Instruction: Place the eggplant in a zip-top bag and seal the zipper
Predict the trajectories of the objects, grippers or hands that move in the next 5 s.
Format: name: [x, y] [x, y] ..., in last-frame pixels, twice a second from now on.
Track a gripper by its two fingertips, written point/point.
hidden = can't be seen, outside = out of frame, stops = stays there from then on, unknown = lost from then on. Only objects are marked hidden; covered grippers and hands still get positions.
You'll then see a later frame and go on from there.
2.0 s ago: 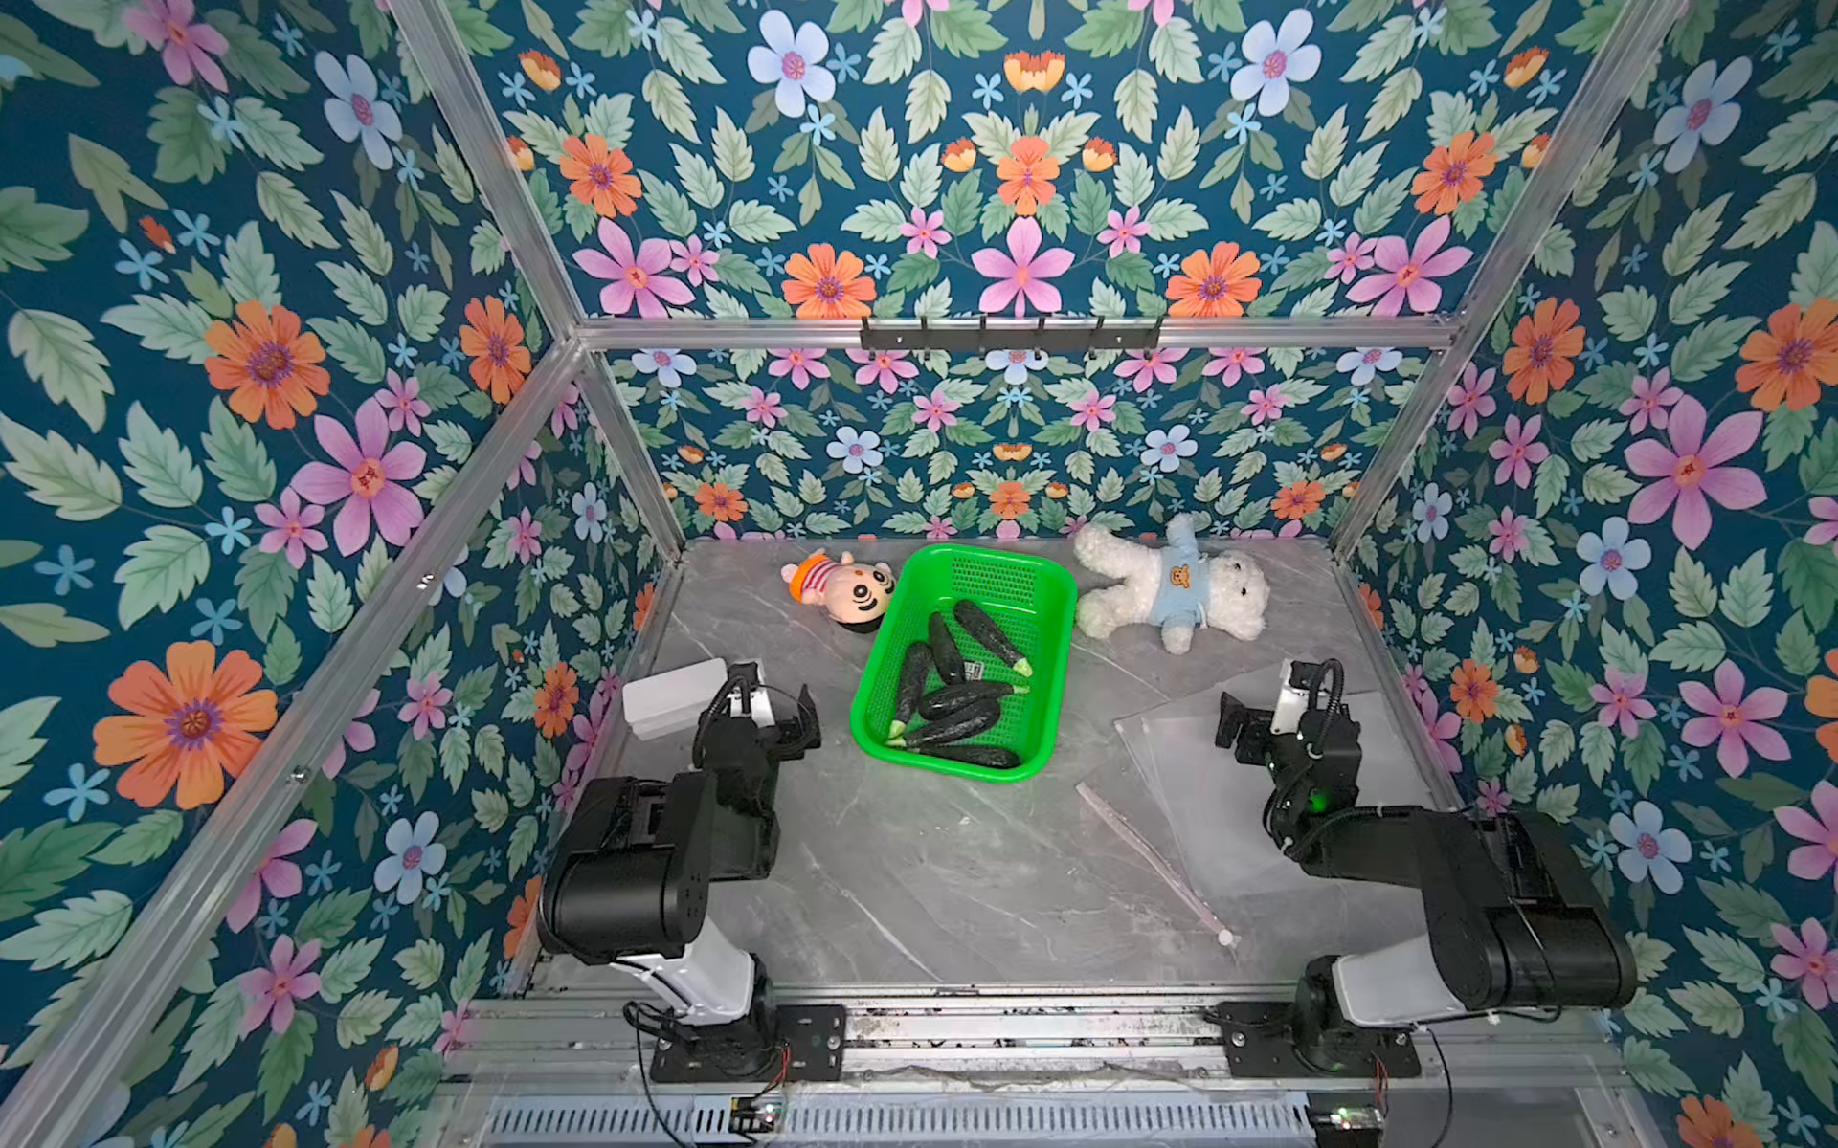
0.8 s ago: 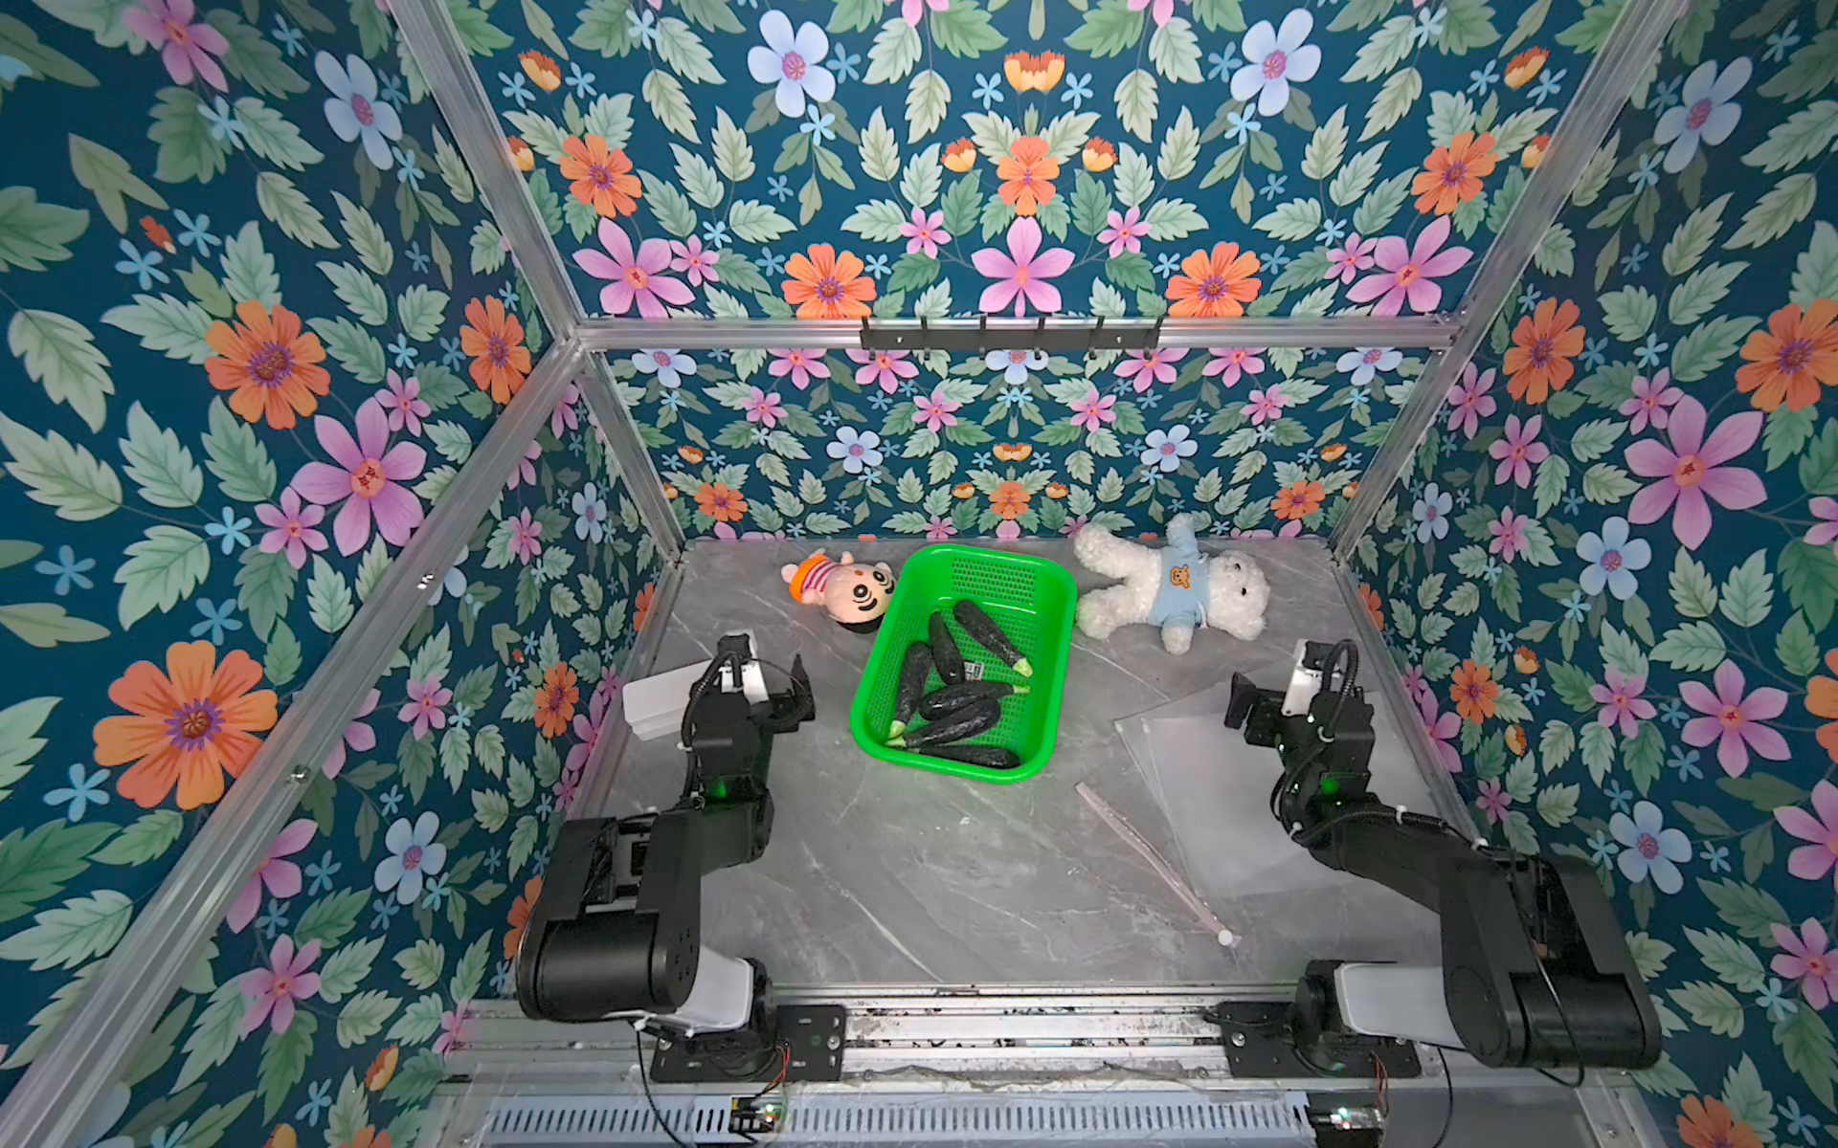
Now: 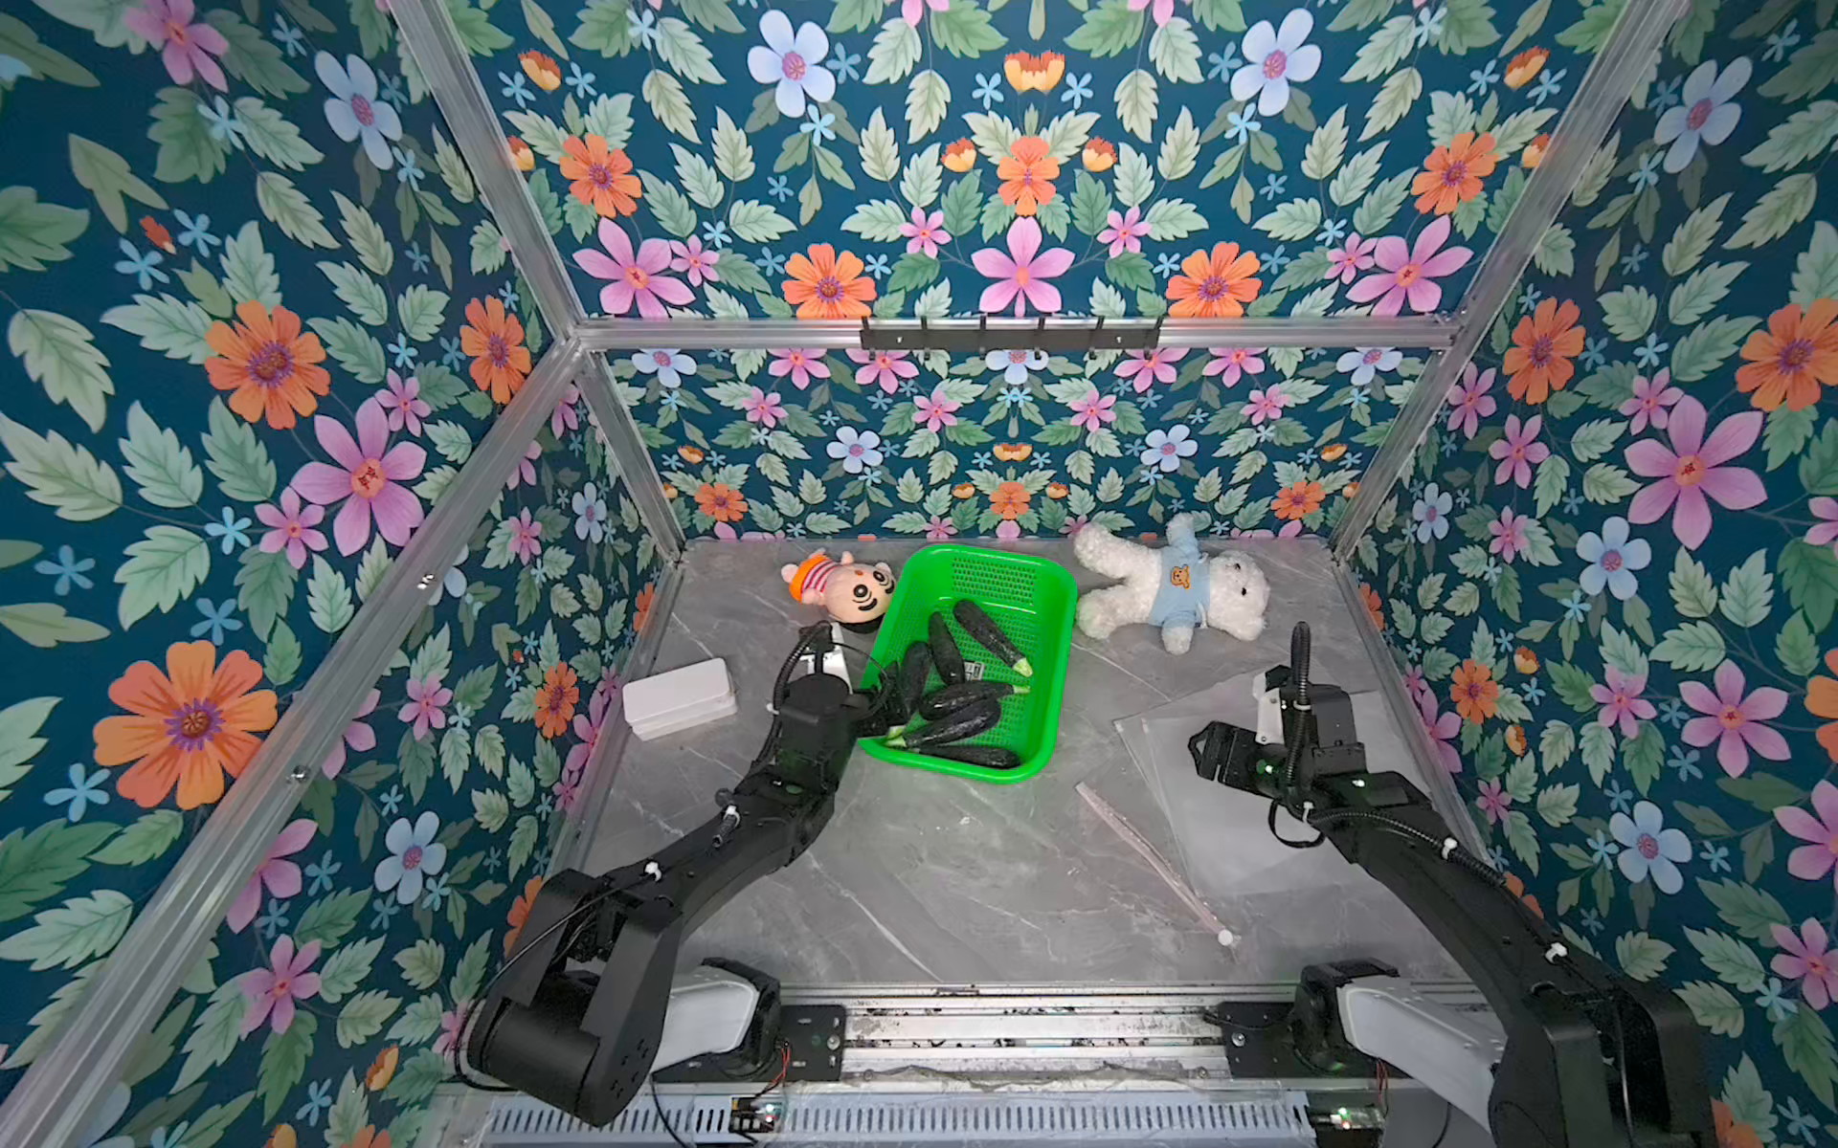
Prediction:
translucent zip-top bag: [1252, 784] [1252, 784] [1252, 784] [1252, 781] [1250, 775] [1243, 769] [1234, 763] [1229, 761] stops
robot's left gripper: [826, 674]/[892, 666] [855, 691]/[918, 681] [855, 699]/[917, 687] [860, 697]/[922, 686] [899, 683]/[958, 676] [1006, 667]/[1059, 670] [1073, 685]/[1118, 696] [1102, 691]/[1141, 701] [1112, 703]/[1140, 710] [1129, 720]/[1158, 728] [1117, 719]/[1129, 722]
robot's right gripper: [1190, 743]/[1244, 759] [1150, 779]/[1197, 790] [1166, 798]/[1188, 804] [1170, 800]/[1172, 800] [1167, 765]/[1168, 765] [1162, 739]/[1163, 739] [1142, 727]/[1142, 727] [1138, 727]/[1139, 728] [1151, 718]/[1151, 718] [1153, 715]/[1154, 715] [1187, 727]/[1188, 727]

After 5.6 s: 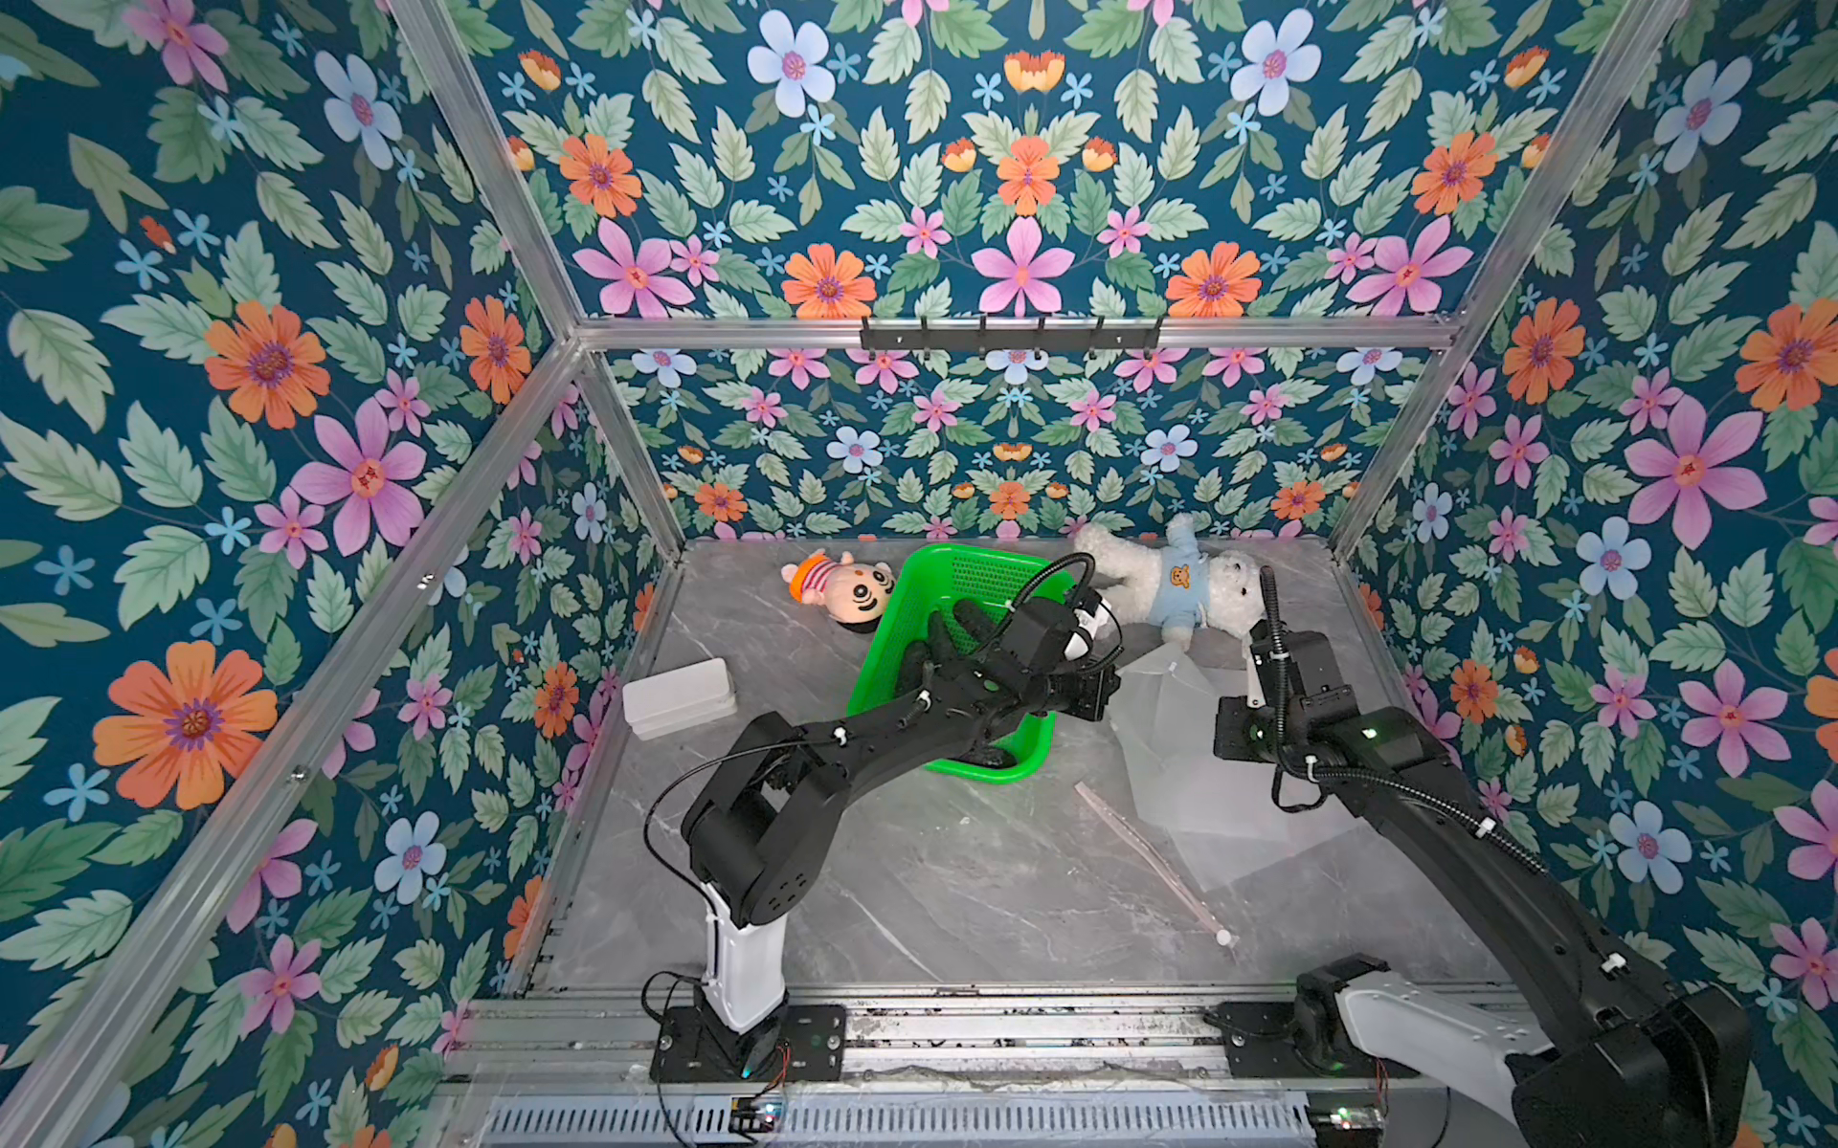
translucent zip-top bag: [1215, 749] [1213, 744] [1212, 739] [1214, 734] [1216, 730] [1215, 726] [1202, 723] [1197, 723] [1194, 723] stops
dark eggplant: [991, 634] [991, 634] [991, 634] [991, 634] [991, 634] [991, 634] [990, 633] [986, 627] [984, 618] [1009, 606] [1050, 613]
robot's left gripper: [1116, 683]/[1116, 683] [1125, 692]/[1125, 692] [1115, 683]/[1115, 683] [1098, 680]/[1120, 683] [1031, 650]/[1065, 644] [978, 638]/[1016, 626] [971, 635]/[1008, 621] [957, 627]/[990, 610] [960, 621]/[976, 612] [1001, 590]/[1017, 582] [1068, 593]/[1083, 586]
robot's right gripper: [1229, 723]/[1230, 723] [1183, 708]/[1215, 711] [1178, 705]/[1178, 705] [1176, 689]/[1177, 689] [1170, 695]/[1171, 695] [1147, 692]/[1148, 692] [1122, 690]/[1123, 690] [1121, 698]/[1122, 699] [1122, 704]/[1123, 704] [1107, 701]/[1107, 702] [1091, 708]/[1092, 708]

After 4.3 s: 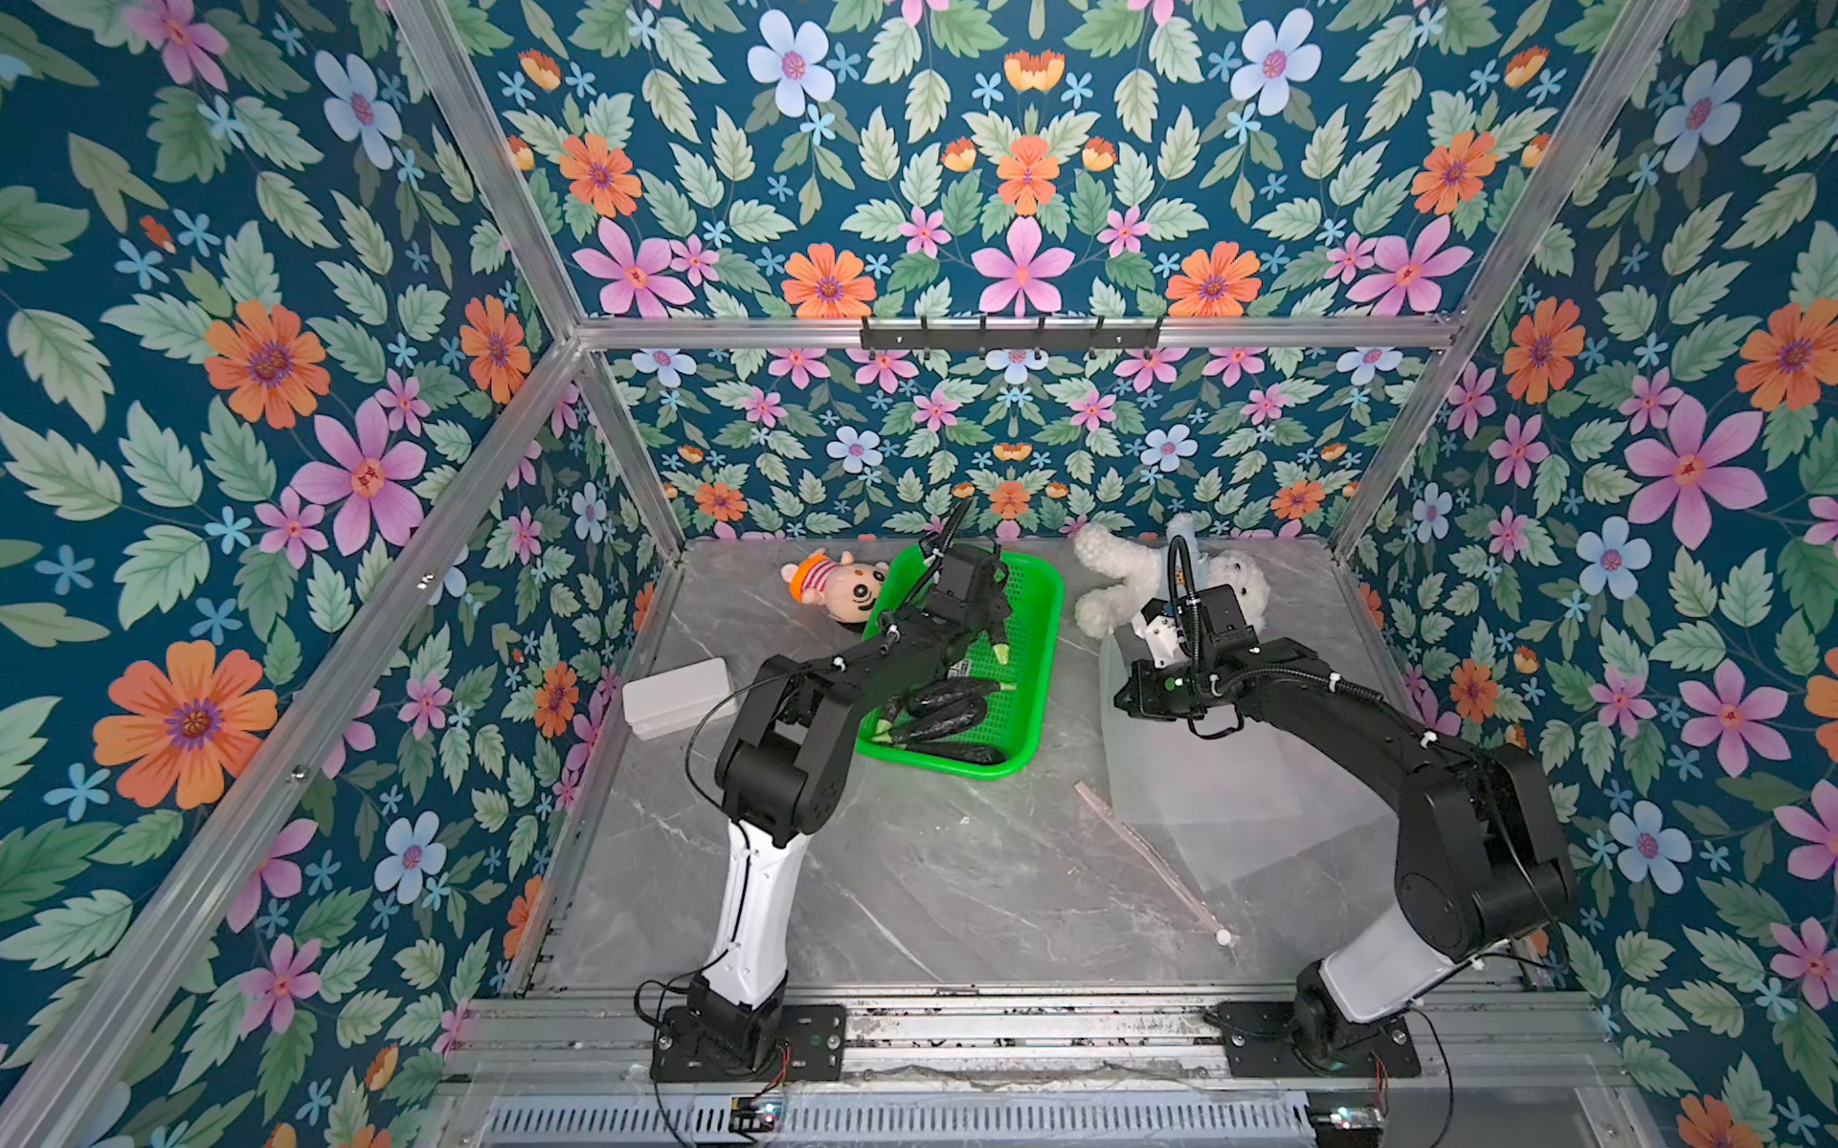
dark eggplant: [991, 611] [1037, 597] [1070, 636] [1085, 653] [1093, 659] [1117, 685] [1138, 710] [1143, 727] [1146, 740] stops
robot's left gripper: [976, 602]/[993, 593] [1032, 586]/[1048, 578] [1081, 625]/[1098, 621] [1069, 647]/[1087, 644] [1082, 643]/[1108, 644] [1089, 644]/[1137, 651] [1050, 633]/[1096, 633] [981, 643]/[1025, 622] [933, 630]/[979, 610] [921, 640]/[961, 626] [924, 657]/[952, 647]
robot's right gripper: [1117, 702]/[1117, 703] [1095, 708]/[1096, 708] [1090, 700]/[1091, 700] [1110, 673]/[1111, 673] [1130, 657]/[1130, 657] [1134, 656]/[1134, 656] [1143, 654]/[1144, 654] [1148, 675]/[1148, 675] [1145, 685]/[1145, 685] stops

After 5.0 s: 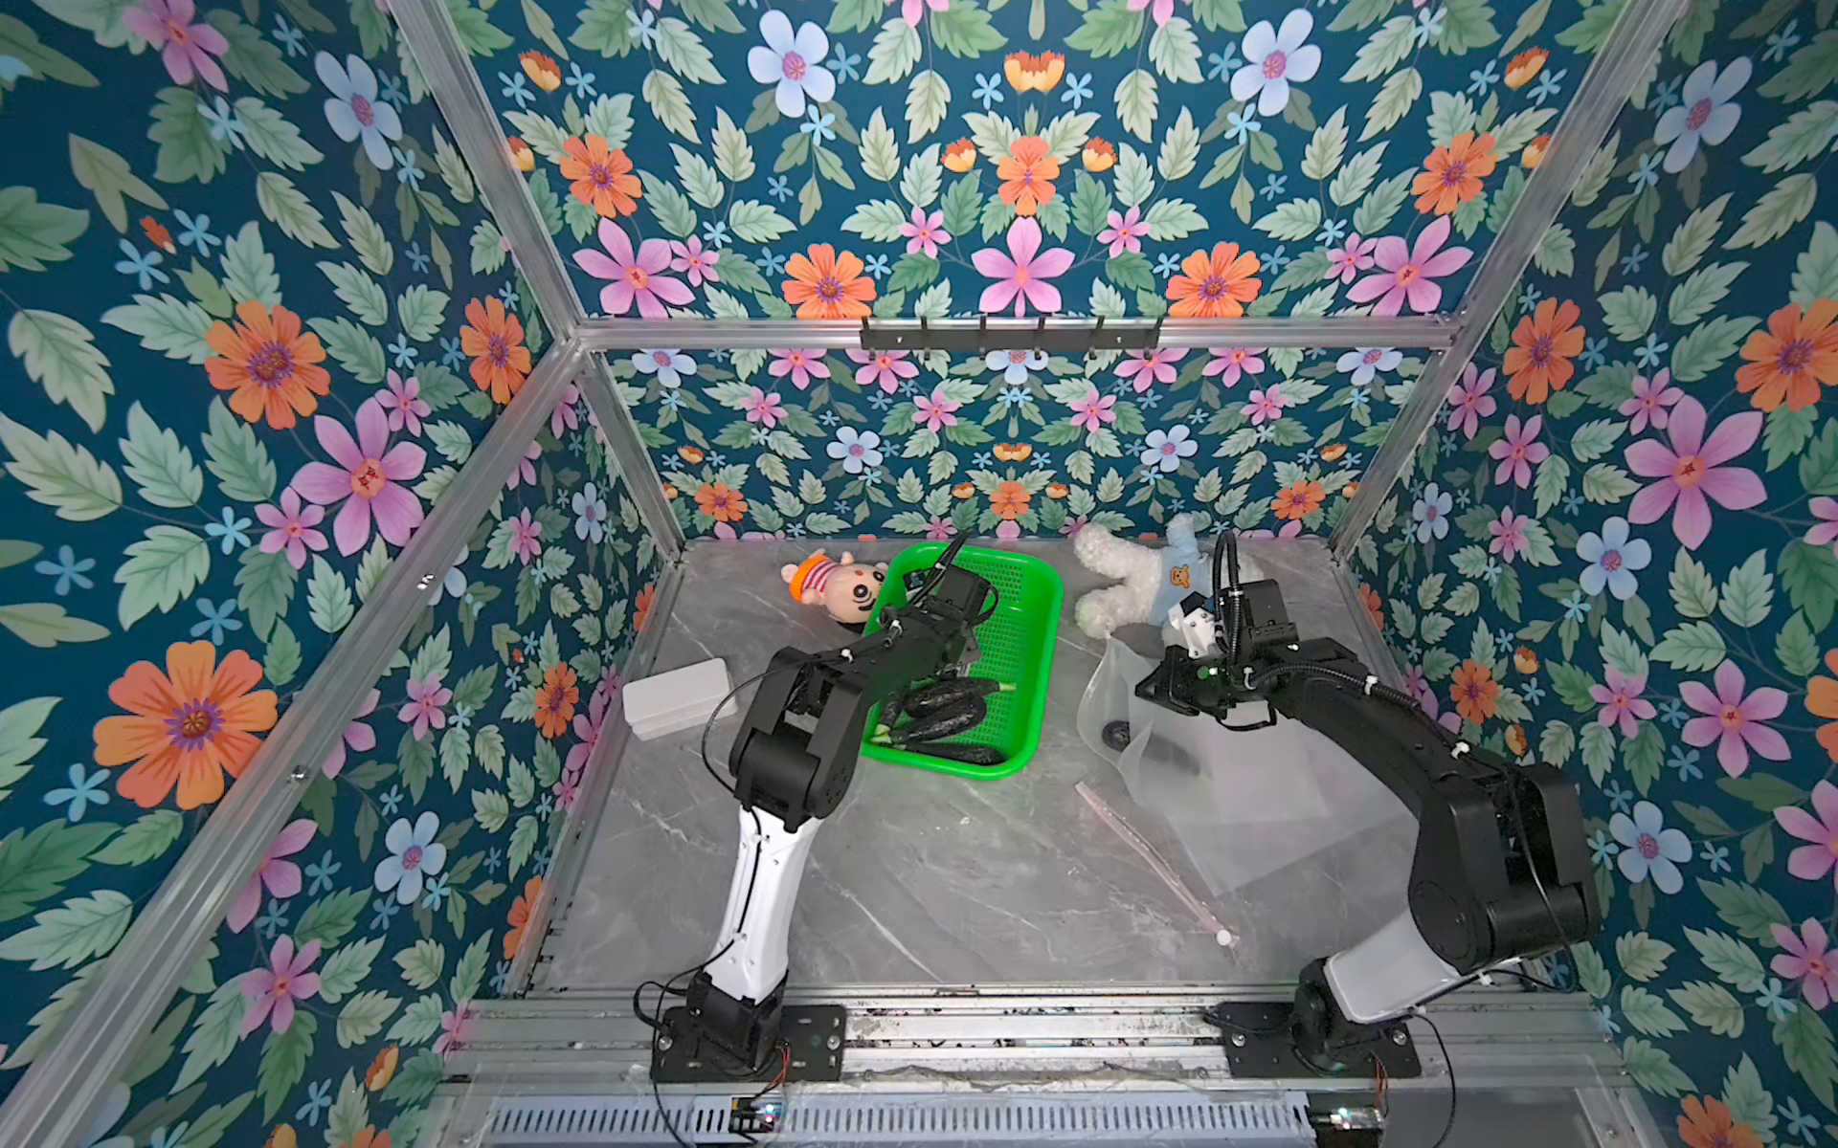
translucent zip-top bag: [1189, 732] [1189, 732] [1189, 729] [1183, 717] [1195, 703] [1199, 699] [1203, 694] [1205, 692] [1201, 692] [1189, 696] [1178, 701]
dark eggplant: hidden hidden [982, 585] [1086, 603] [1103, 623] [1111, 628] [1118, 634] [1126, 651] [1133, 685] hidden hidden
robot's left gripper: [924, 657]/[952, 647] [931, 648]/[952, 640] [971, 610]/[993, 604] [1076, 611]/[1100, 611] [1096, 634]/[1120, 636] [1105, 651]/[1134, 654] [1104, 645]/[1142, 651] [1072, 628]/[1112, 632] [1038, 631]/[1076, 630] [1042, 642]/[1078, 638] [1029, 611]/[1060, 614]
robot's right gripper: [1137, 691]/[1138, 691] [1136, 689]/[1137, 690] [1135, 683]/[1135, 683] [1126, 671]/[1126, 671] [1135, 648]/[1135, 649] [1136, 639]/[1136, 640] [1140, 638]/[1141, 638] [1152, 633]/[1152, 633] [1151, 627]/[1151, 627] [1134, 637]/[1135, 637] [1123, 642]/[1123, 642]

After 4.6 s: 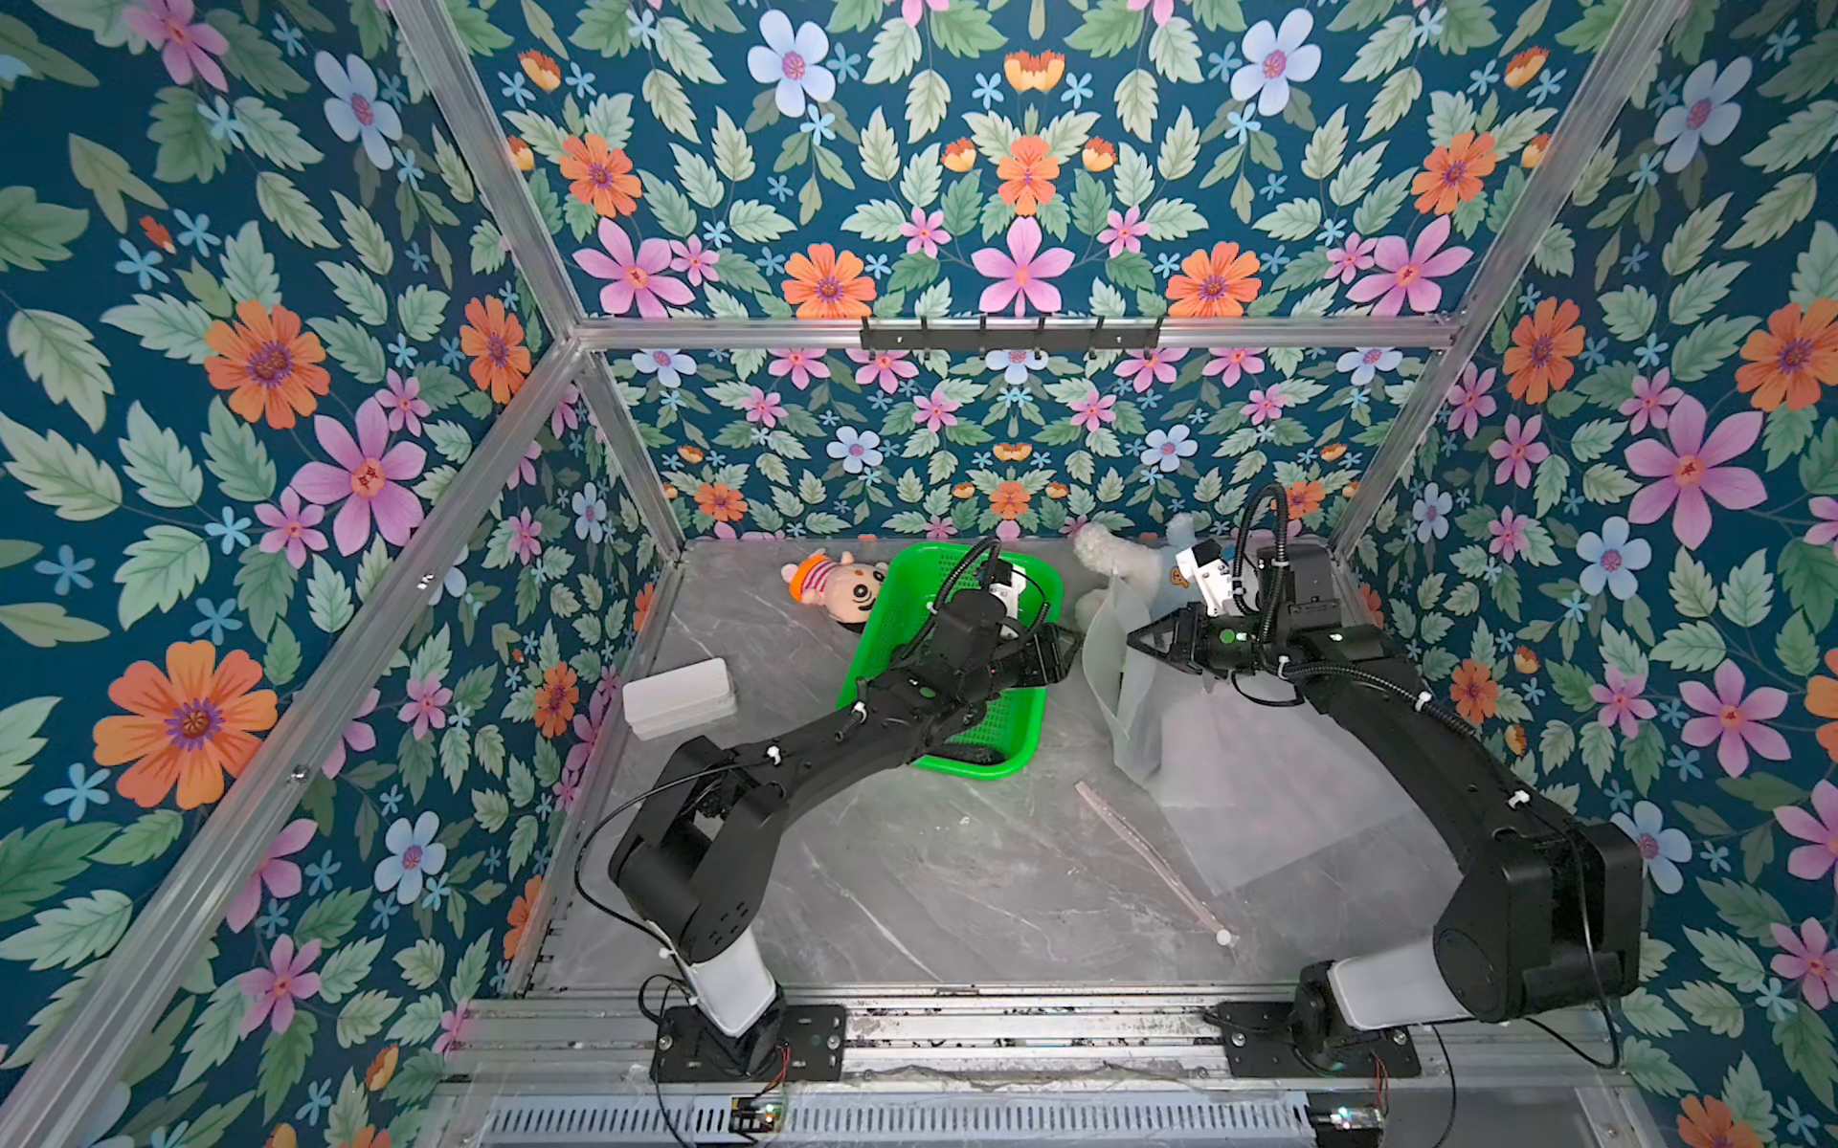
translucent zip-top bag: [1186, 697] [1176, 702] [1166, 706] [1157, 709] [1148, 709] [1142, 709] stops
robot's left gripper: [1044, 642]/[1079, 638] [1035, 599]/[1065, 606] [1058, 586]/[1075, 609] [1079, 592]/[1082, 619] [1083, 598]/[1085, 623] [1085, 623]/[1086, 625] [1080, 626]/[1080, 626] [1095, 635]/[1095, 635] [1101, 646]/[1101, 646] stops
robot's right gripper: [1129, 638]/[1130, 639] [1121, 648]/[1121, 648] [1121, 658]/[1122, 658] [1121, 668]/[1121, 668] [1110, 678]/[1111, 678] [1107, 670]/[1107, 670] [1129, 660]/[1137, 659] [1118, 621]/[1134, 612] [1103, 625]/[1116, 613] [1096, 628]/[1103, 620] [1098, 630]/[1100, 627]

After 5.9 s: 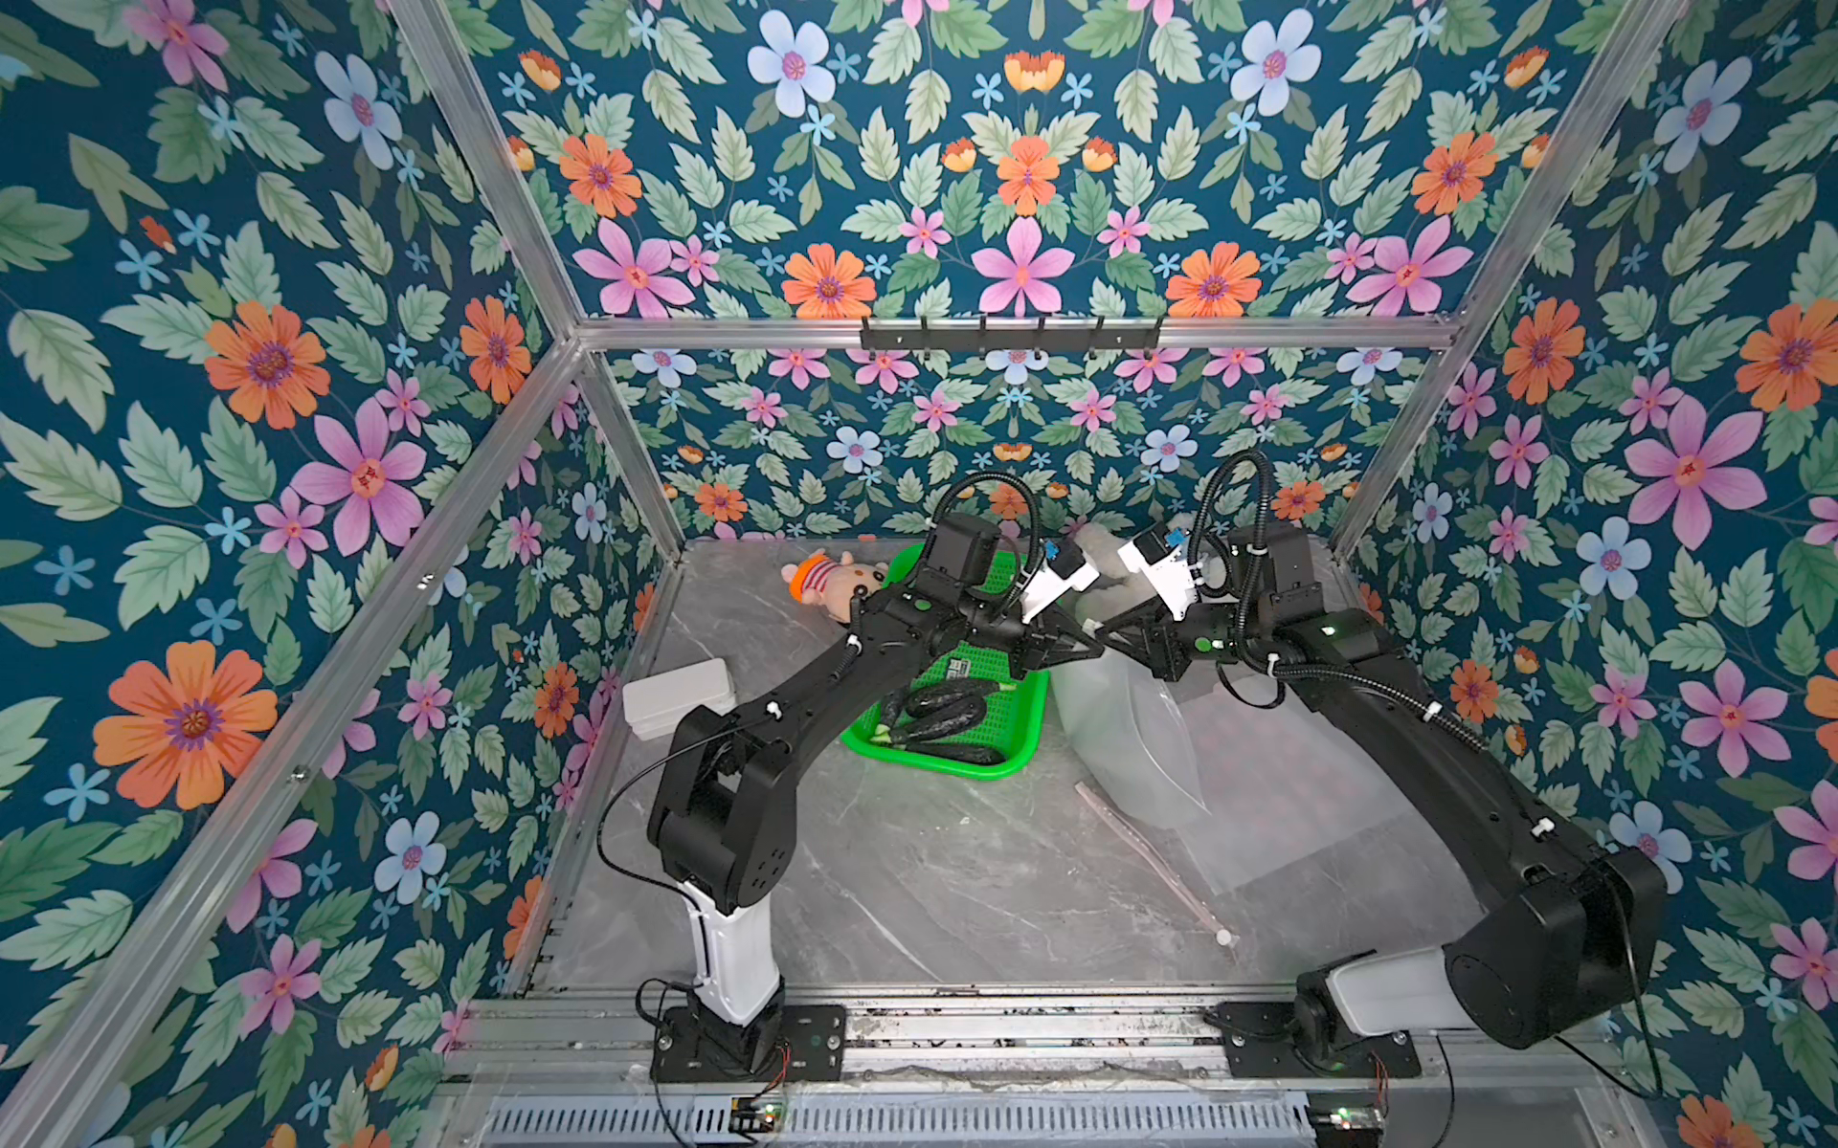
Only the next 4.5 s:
translucent zip-top bag: [1131, 715] [1129, 717] [1126, 720] [1124, 722] [1120, 723] [1116, 716] [1112, 699] [1109, 681] [1106, 668] [1101, 634]
robot's left gripper: [1105, 651]/[1105, 651] [1104, 654]/[1104, 654] [1102, 652]/[1104, 657] [1098, 642]/[1100, 649] [1096, 649]/[1096, 649] [1079, 638]/[1079, 638] [1061, 611]/[1061, 611] [1053, 573]/[1053, 573] [1057, 558]/[1057, 558] [1057, 545]/[1057, 545]
robot's right gripper: [1097, 633]/[1101, 629] [1095, 634]/[1102, 627] [1097, 634]/[1099, 633] [1098, 637]/[1100, 635] [1096, 643]/[1097, 641] [1094, 642]/[1096, 640] [1104, 641]/[1106, 640] [1138, 664]/[1140, 663] [1171, 705]/[1174, 704] [1184, 715]/[1198, 713]

